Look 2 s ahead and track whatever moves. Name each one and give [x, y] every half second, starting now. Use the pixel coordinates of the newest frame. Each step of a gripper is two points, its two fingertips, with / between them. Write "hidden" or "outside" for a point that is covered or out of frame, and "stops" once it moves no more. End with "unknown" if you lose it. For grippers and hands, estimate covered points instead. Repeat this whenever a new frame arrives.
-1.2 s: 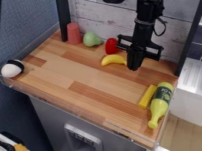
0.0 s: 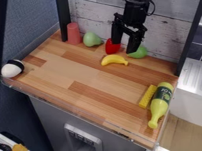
yellow toy banana: [114, 60] [114, 61] [113, 65] [113, 70] [113, 73]
black robot gripper: [114, 44]/[129, 53] [111, 52]/[127, 60] [113, 58]/[124, 63] [115, 63]/[122, 66] [116, 66]/[120, 68]

